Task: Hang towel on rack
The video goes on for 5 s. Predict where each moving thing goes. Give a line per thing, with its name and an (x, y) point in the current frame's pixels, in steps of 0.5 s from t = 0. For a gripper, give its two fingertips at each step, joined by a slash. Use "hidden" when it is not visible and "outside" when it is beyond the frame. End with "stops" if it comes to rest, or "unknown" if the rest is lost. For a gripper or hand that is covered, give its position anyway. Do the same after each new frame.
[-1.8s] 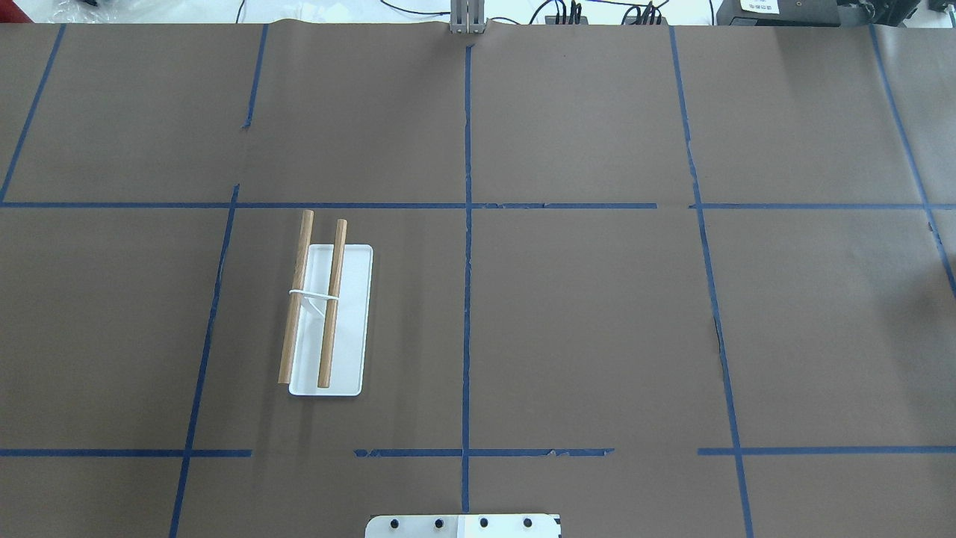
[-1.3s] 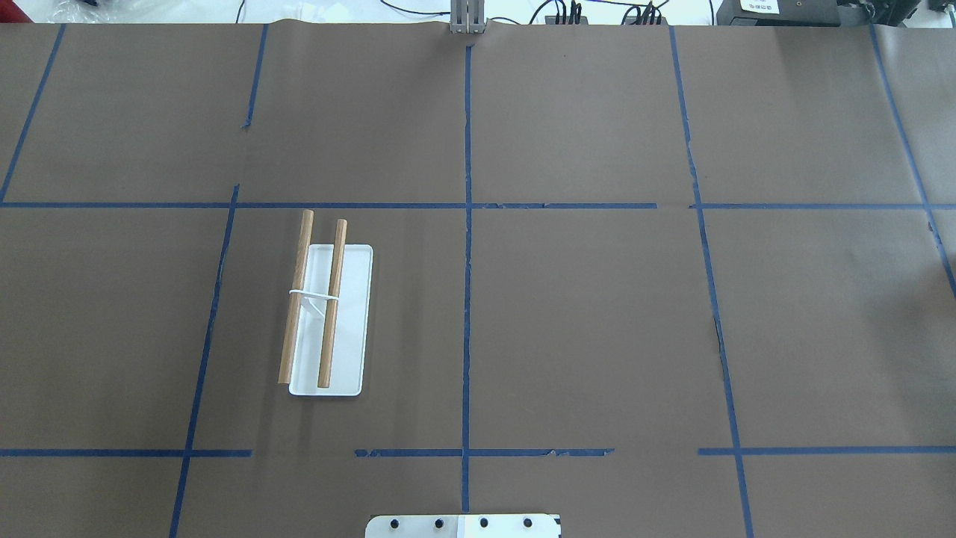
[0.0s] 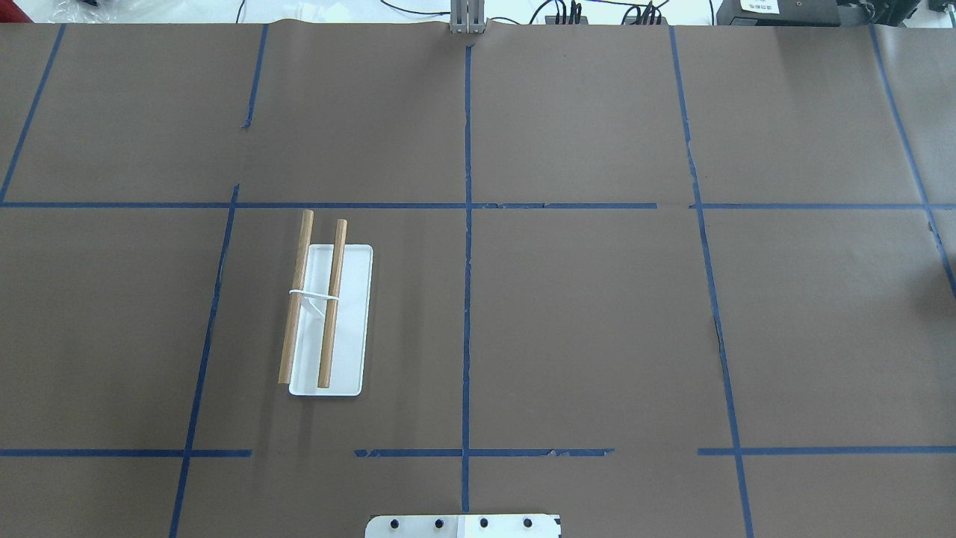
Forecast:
purple towel: hidden hidden hidden hidden hidden hidden (899, 151) (816, 138) (744, 162) (667, 191) (592, 227)
robot's left gripper: outside outside outside outside outside outside outside (42, 113)/(89, 118) (209, 157)/(262, 134) (320, 179)/(378, 147) (382, 182)/(439, 144)
robot's right gripper: outside outside outside outside outside outside outside (883, 80)/(883, 79) (765, 106)/(765, 106) (683, 143)/(683, 143) (618, 189)/(618, 188)

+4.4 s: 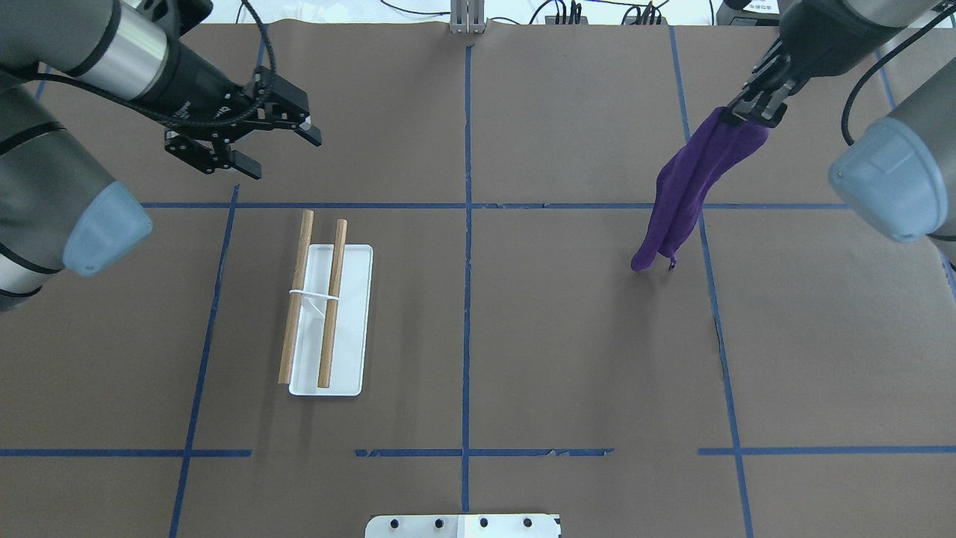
purple towel: (693, 179) (607, 219) (574, 239) (545, 248) (528, 250) (523, 251) (519, 249) (516, 247) (489, 248) (415, 249) (353, 251)
robot's left gripper: (292, 176)/(349, 145) (368, 180)/(425, 143) (421, 190)/(473, 148) (455, 218)/(502, 175) (475, 238)/(519, 197) (497, 234)/(514, 219) (501, 228)/(503, 227) (496, 228)/(497, 227) (476, 228)/(477, 227) (402, 229)/(403, 228) (326, 229)/(327, 228)
robot's right gripper: (704, 132)/(704, 131) (636, 175)/(636, 175) (582, 208)/(582, 207) (553, 210)/(553, 209) (543, 205)/(544, 204) (539, 200)/(540, 200) (541, 200)/(541, 199) (546, 206)/(550, 201) (571, 239)/(612, 192) (656, 214)/(700, 175) (773, 182)/(811, 144)

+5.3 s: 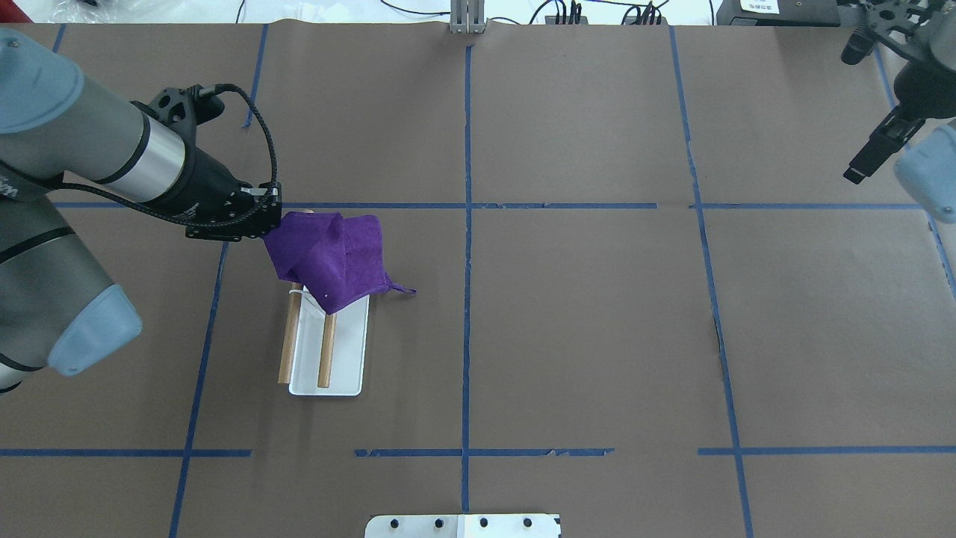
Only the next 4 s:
purple towel: (329, 257) (306, 254) (324, 256) stops
robot's left gripper: (285, 239)/(286, 238) (238, 240)/(239, 240) (224, 240)/(240, 237) (190, 234)/(247, 226) (98, 196)/(156, 208) outside outside outside outside
robot's right gripper: (848, 179)/(884, 139) (920, 178)/(955, 139) (929, 177)/outside (954, 181)/outside outside outside stops

